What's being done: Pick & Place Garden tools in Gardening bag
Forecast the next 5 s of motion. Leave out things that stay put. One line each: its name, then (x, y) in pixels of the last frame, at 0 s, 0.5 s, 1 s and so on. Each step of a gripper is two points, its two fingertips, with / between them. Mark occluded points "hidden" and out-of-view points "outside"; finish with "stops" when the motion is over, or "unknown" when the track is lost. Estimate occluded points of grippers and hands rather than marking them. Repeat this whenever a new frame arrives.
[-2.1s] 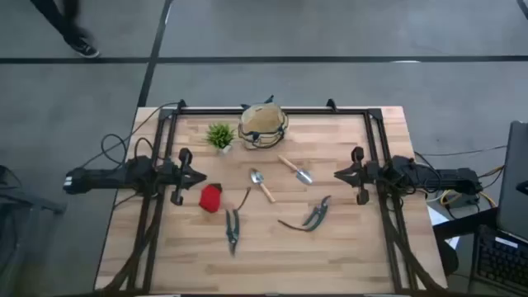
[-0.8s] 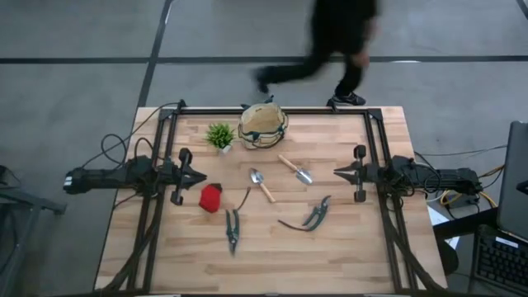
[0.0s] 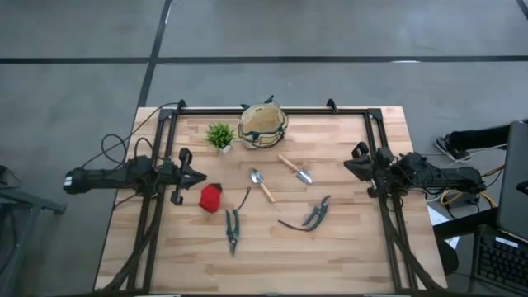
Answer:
red gardening glove: (210, 198) (210, 198) (210, 198) (210, 198) (210, 198) (210, 198) (210, 198) (214, 200) (235, 180) (251, 129) (258, 114)
robot's left gripper: (208, 178)/(208, 180) (208, 178)/(208, 180) (208, 178)/(208, 180) (204, 166)/(204, 167) (213, 173)/(214, 176) (204, 180)/(210, 186) (207, 191)/(214, 198) (218, 197)/(219, 199) (237, 174)/(237, 176) (247, 122)/(248, 123) (254, 108)/(255, 109)
robot's right gripper: (344, 165)/(343, 163) (335, 169)/(335, 168) (334, 170)/(334, 169) stops

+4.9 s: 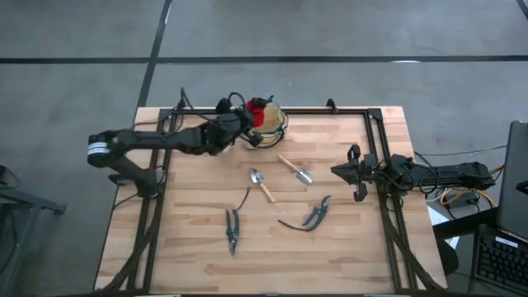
red gardening glove: (257, 112) (266, 121) (270, 125) (270, 125) (270, 125) (269, 125) (269, 127) (272, 134) (274, 142) (274, 148) (275, 152)
tan canvas gardening bag: (263, 125) (263, 125) (263, 125) (263, 125) (263, 125) (263, 125) (263, 127) (265, 132) (268, 140) (270, 146) (270, 150)
robot's left gripper: (253, 109)/(254, 111) (264, 109)/(267, 113) (268, 114)/(272, 120) (269, 124)/(272, 131) (265, 128)/(268, 135) (263, 128)/(265, 134) (266, 137)/(266, 138) (270, 147)/(270, 147) (270, 156)/(270, 156) (268, 157)/(268, 159) (264, 156)/(265, 157)

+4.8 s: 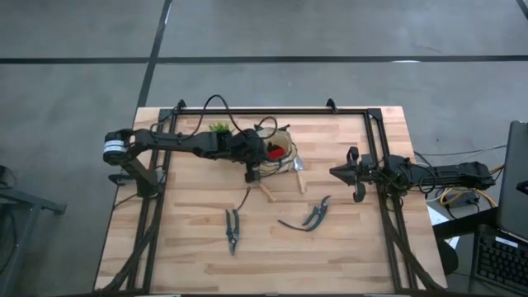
robot's left gripper: (265, 158)/(265, 160) (264, 156)/(265, 157) (265, 150)/(267, 157) (263, 156)/(264, 165) (242, 178)/(242, 178) (222, 179)/(222, 180) (214, 180)/(213, 181) (209, 181)/(209, 181) stops
robot's right gripper: (330, 172)/(329, 171) (330, 172)/(329, 171) (330, 172)/(329, 171) (327, 176)/(327, 175) (324, 178)/(324, 177) (324, 180)/(324, 179) (324, 182)/(324, 182) (322, 183)/(322, 182) (313, 181)/(314, 180) (301, 181)/(305, 175) (300, 182)/(304, 177)

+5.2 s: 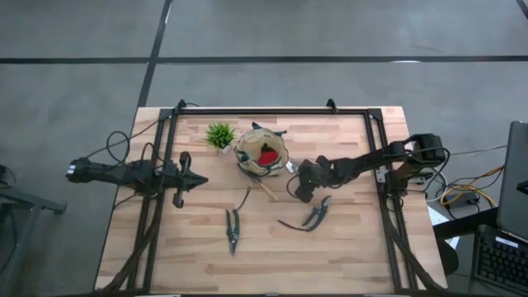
narrow trowel with wooden handle: (299, 175) (305, 183) (306, 188) (308, 193) (308, 194) (308, 194) (308, 194) (308, 192) (303, 184) (299, 176) (296, 172)
robot's right gripper: (300, 183)/(303, 179) (313, 192)/(315, 189) (313, 203)/(316, 198) (307, 188)/(311, 181) (302, 184)/(305, 177) (300, 189)/(302, 183) (298, 187)/(299, 184) (298, 187)/(298, 187) (296, 176)/(296, 176) (293, 157)/(293, 157) (292, 158)/(292, 158)

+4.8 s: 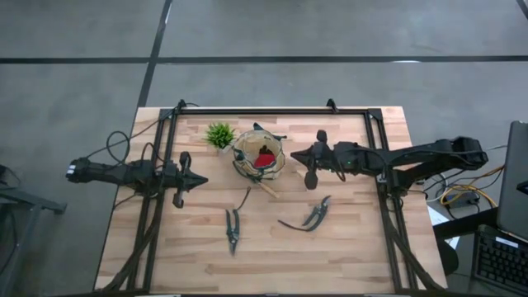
narrow trowel with wooden handle: (296, 172) (296, 172) (296, 172) (295, 172) (295, 172) (297, 173) (299, 173) (299, 166) (296, 161) (291, 160) (285, 160)
robot's right gripper: (291, 155)/(291, 155) (300, 159)/(300, 159) (299, 164)/(303, 158) (292, 165)/(297, 160) (290, 169)/(293, 164) (290, 172)/(291, 170) (290, 171)/(290, 171) (297, 165)/(297, 164) (295, 151)/(295, 151) (286, 157)/(286, 157) (277, 152)/(277, 152)

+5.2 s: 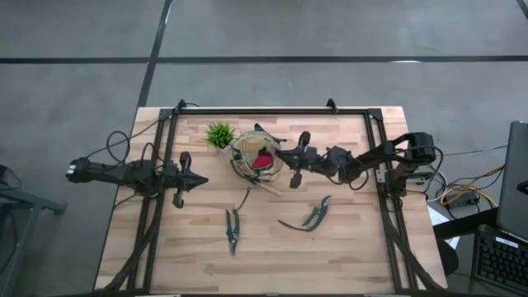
narrow trowel with wooden handle: (283, 159) (278, 165) (273, 170) (267, 176) (258, 172) (246, 170) (249, 166) (252, 166) (253, 167) (254, 169) (256, 170)
robot's right gripper: (275, 152)/(275, 152) (273, 154)/(273, 154) (273, 159)/(273, 159) (260, 171)/(260, 171) (254, 166)/(254, 166) (235, 166)/(235, 166) (239, 158)/(239, 158) (243, 161)/(243, 161) (244, 162)/(244, 162) (247, 161)/(247, 161) (249, 164)/(251, 158)

